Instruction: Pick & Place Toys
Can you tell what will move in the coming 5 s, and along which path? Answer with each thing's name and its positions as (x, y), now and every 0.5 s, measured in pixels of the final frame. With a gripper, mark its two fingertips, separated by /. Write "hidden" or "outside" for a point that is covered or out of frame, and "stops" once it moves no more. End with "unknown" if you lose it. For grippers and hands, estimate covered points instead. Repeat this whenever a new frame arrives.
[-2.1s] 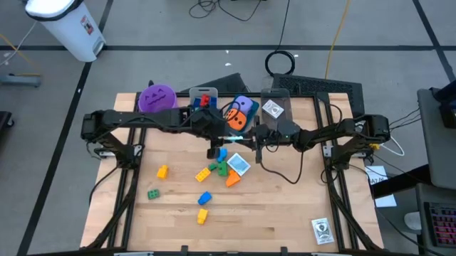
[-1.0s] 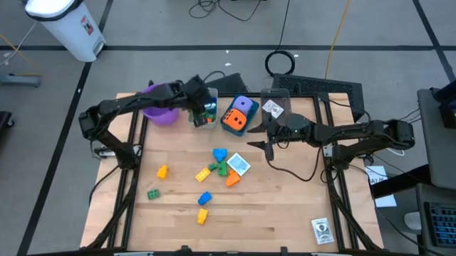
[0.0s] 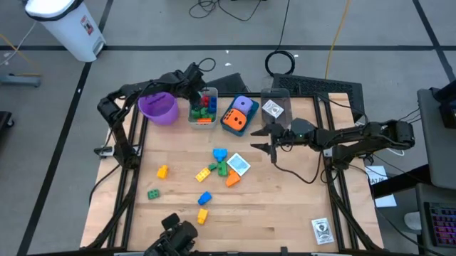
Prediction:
robot's left gripper: (195, 95)/(198, 98) (192, 89)/(195, 94) (185, 101)/(187, 107) (204, 133)/(203, 139) (212, 149)/(212, 156) (211, 144)/(211, 151) (206, 144)/(206, 151) stops
robot's right gripper: (250, 144)/(250, 134) (250, 142)/(251, 133) (250, 142)/(251, 133) (250, 142)/(251, 133) (244, 145)/(244, 137) (224, 155)/(223, 147) (221, 156)/(220, 148) (222, 159)/(222, 150) (223, 156)/(222, 147) (228, 161)/(228, 152) (222, 153)/(223, 142)

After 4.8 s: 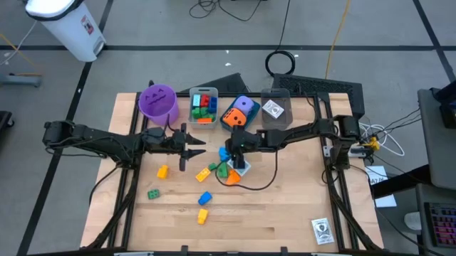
sky blue rounded block: (225, 154) (225, 154) (225, 154) (225, 154) (224, 152) (223, 151) (222, 149) (224, 145) (224, 142) (220, 142) (220, 153)
robot's left gripper: (206, 144)/(206, 151) (206, 144)/(206, 151) (206, 144)/(206, 151) (206, 143)/(206, 150) (206, 143)/(206, 150) (206, 143)/(206, 150) (206, 143)/(206, 150) (206, 137)/(207, 144) (206, 137)/(207, 143) (206, 131)/(206, 137) (213, 130)/(213, 135)
robot's right gripper: (225, 154)/(225, 144) (223, 153)/(225, 140) (225, 155)/(226, 143) (225, 159)/(227, 147) (226, 157)/(227, 148) (227, 155)/(228, 148) (224, 153)/(225, 147) (224, 150)/(224, 147) (224, 148)/(224, 148) (223, 147)/(223, 147) (224, 159)/(224, 159)

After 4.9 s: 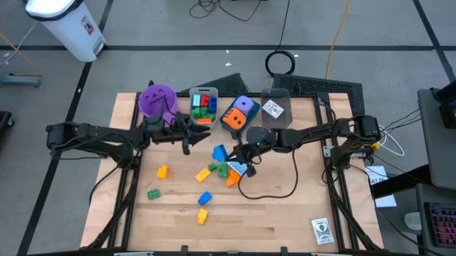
sky blue rounded block: (219, 154) (221, 150) (223, 147) (224, 146) (221, 143) (219, 138) (218, 135) (217, 132) (217, 129) (207, 105) (204, 97)
robot's left gripper: (210, 128)/(210, 134) (226, 131)/(226, 136) (226, 128)/(226, 133) (225, 123)/(225, 126) (225, 122)/(224, 129) (226, 129)/(222, 138) (226, 130)/(221, 139) (225, 132)/(222, 137) (224, 125)/(222, 129) (212, 100)/(215, 105) (197, 89)/(202, 92)
robot's right gripper: (224, 160)/(224, 160) (224, 160)/(224, 160) (227, 153)/(227, 153) (228, 153)/(228, 153) (226, 151)/(226, 151) (222, 145)/(222, 145) (222, 140)/(222, 140) (223, 139)/(223, 138) (231, 141)/(230, 133) (241, 146)/(241, 137) (244, 148)/(244, 139)

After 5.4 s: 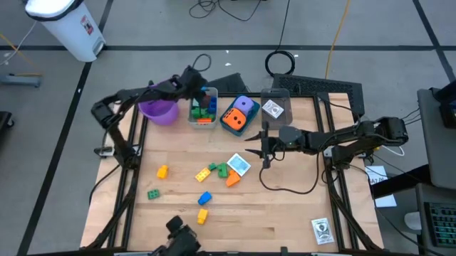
sky blue rounded block: (202, 91) (201, 97) (199, 101) stops
robot's left gripper: (202, 90)/(206, 94) (204, 86)/(208, 90) (202, 81)/(209, 90) (208, 80)/(213, 92) (230, 104)/(234, 117) (230, 96)/(236, 110) (231, 99)/(236, 111) (236, 121)/(239, 133) (242, 149)/(244, 163) (244, 148)/(245, 163) (244, 154)/(245, 169)
robot's right gripper: (245, 149)/(245, 141) (245, 149)/(245, 141) (247, 144)/(247, 136) (243, 133)/(244, 126) (243, 131)/(244, 123) (244, 135)/(245, 128) (249, 143)/(250, 136) (257, 160)/(257, 154) (259, 176)/(257, 169) (272, 190)/(268, 183) (300, 213)/(295, 206)

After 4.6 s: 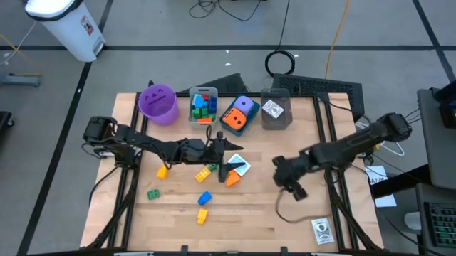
white playing card box: (323, 231) (323, 231) (322, 229) (320, 225) (318, 222) (302, 214) (292, 210) stops
robot's left gripper: (244, 148)/(246, 163) (244, 157)/(245, 172) (242, 164)/(243, 178) (241, 164)/(243, 178) (242, 165)/(245, 178) (242, 166)/(244, 179) (242, 165)/(244, 179) (242, 159)/(245, 173) (243, 155)/(246, 168) (242, 155)/(246, 168) (242, 159)/(246, 172)
robot's right gripper: (280, 192)/(276, 185) (304, 217)/(299, 210) (319, 226)/(311, 223) (318, 230)/(310, 228) (312, 225)/(304, 224) (281, 198)/(275, 196) (275, 190)/(269, 187) (289, 207)/(280, 203) (293, 211)/(280, 204) (288, 217)/(276, 208) (297, 214)/(283, 212)

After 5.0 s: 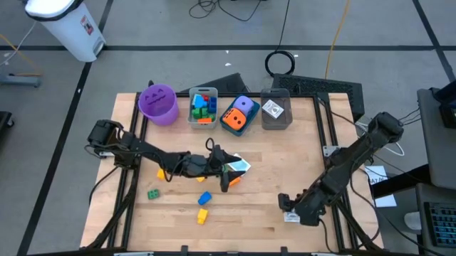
white playing card box: (292, 210) (292, 210) (290, 208) (288, 207) (288, 207) (288, 207) (288, 207) (288, 207) (288, 207) (287, 205) (277, 190)
robot's left gripper: (242, 159)/(246, 172) (242, 164)/(245, 177) (242, 164)/(245, 177) (242, 164)/(245, 177) (242, 164)/(245, 177) (242, 164)/(245, 177) (242, 165)/(245, 178) (241, 166)/(244, 178) (241, 169)/(244, 182) (241, 169)/(243, 182) (243, 165)/(245, 178)
robot's right gripper: (297, 214)/(283, 212) (300, 210)/(287, 210) (298, 202)/(285, 203) (303, 200)/(288, 202) (300, 202)/(283, 206) (297, 204)/(281, 208) (297, 203)/(280, 207) (297, 204)/(280, 206) (297, 206)/(280, 210) (292, 203)/(280, 206) (282, 198)/(270, 191)

